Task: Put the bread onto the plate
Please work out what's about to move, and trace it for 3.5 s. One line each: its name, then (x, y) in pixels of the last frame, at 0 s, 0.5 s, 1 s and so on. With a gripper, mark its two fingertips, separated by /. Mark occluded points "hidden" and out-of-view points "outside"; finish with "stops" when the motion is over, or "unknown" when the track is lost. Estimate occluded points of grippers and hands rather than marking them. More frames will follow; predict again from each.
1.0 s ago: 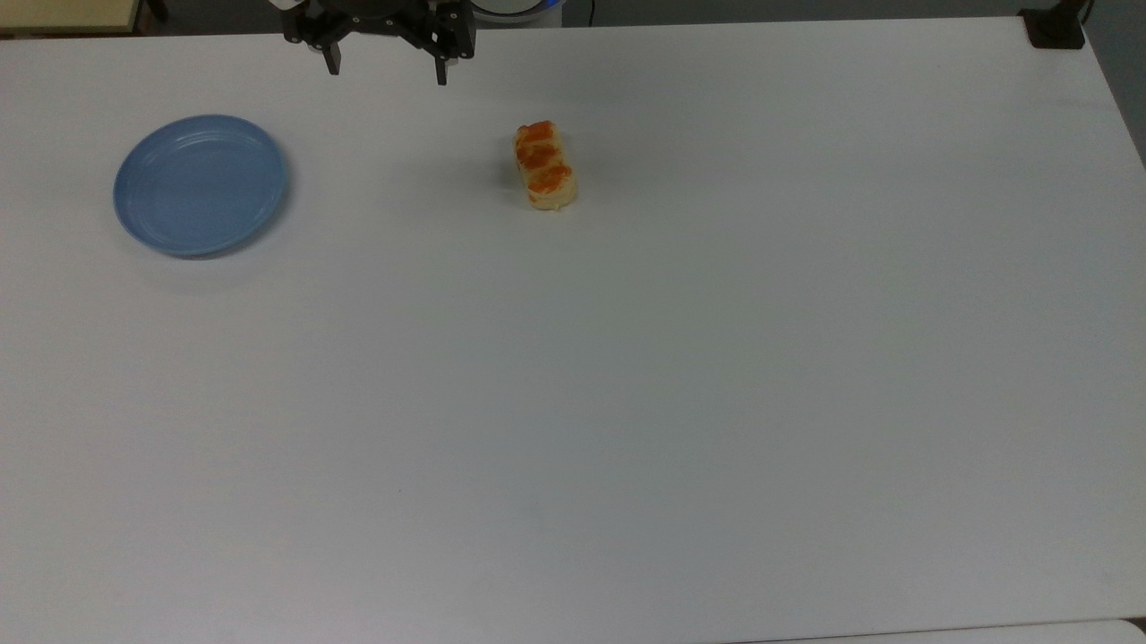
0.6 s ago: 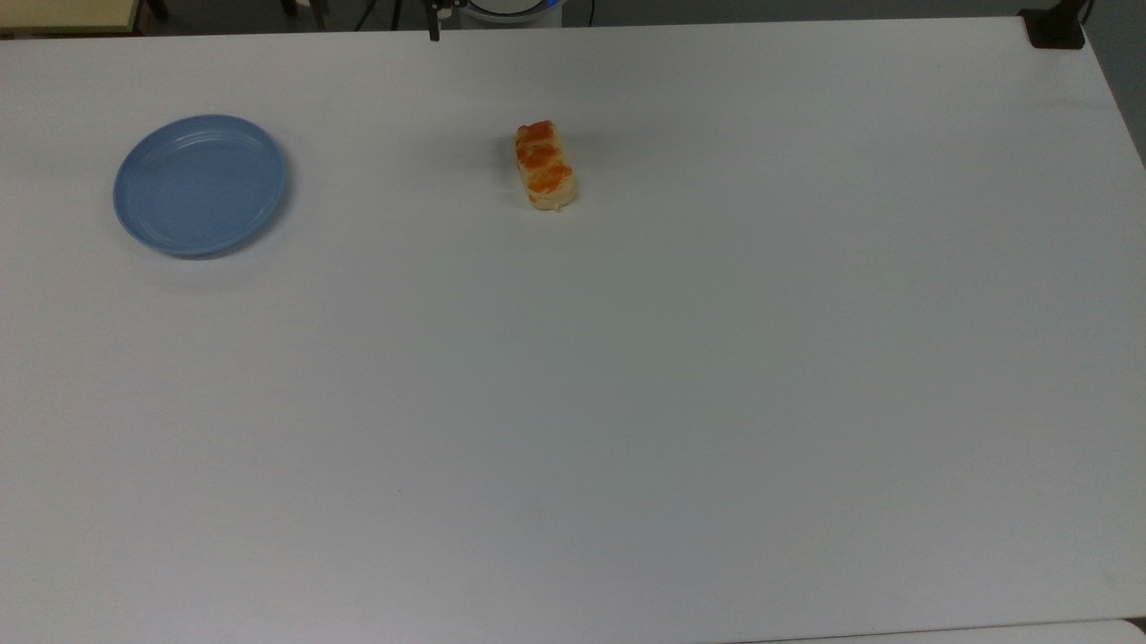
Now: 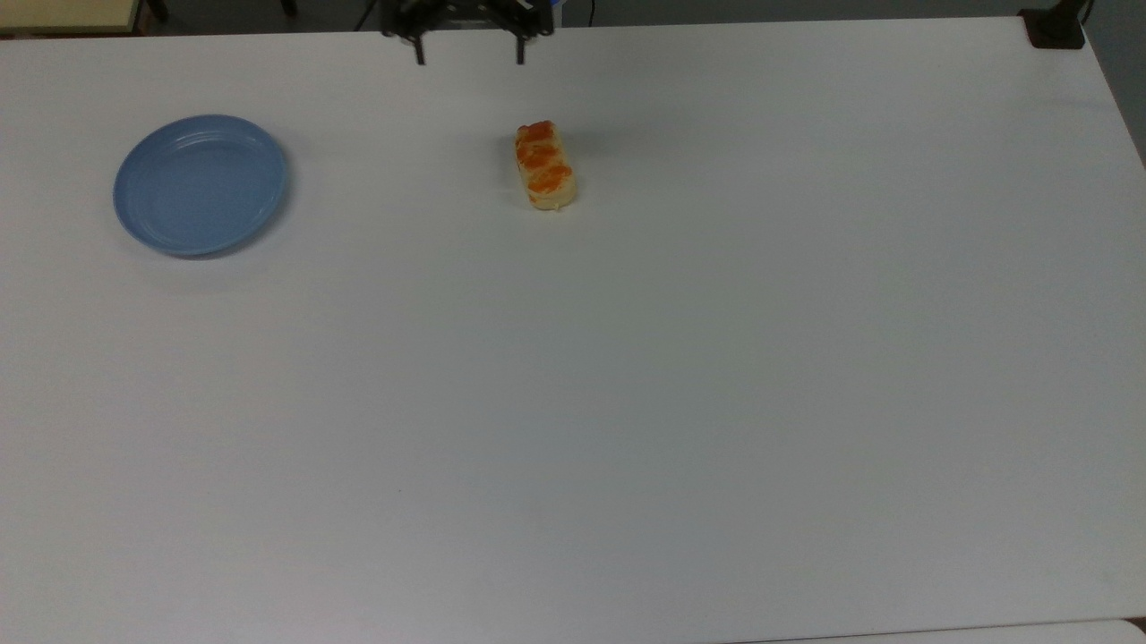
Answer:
golden bread loaf: (546, 166) (546, 166) (550, 166) (535, 148) (380, 79) (238, 134) (191, 178) (186, 186)
gripper: (427, 57)/(516, 57) (511, 117)/(585, 107) (523, 170)/(586, 159) (523, 150)/(551, 145) (362, 72)/(397, 67) (216, 134)/(250, 134) (161, 170)/(204, 175) (138, 143)/(216, 170)

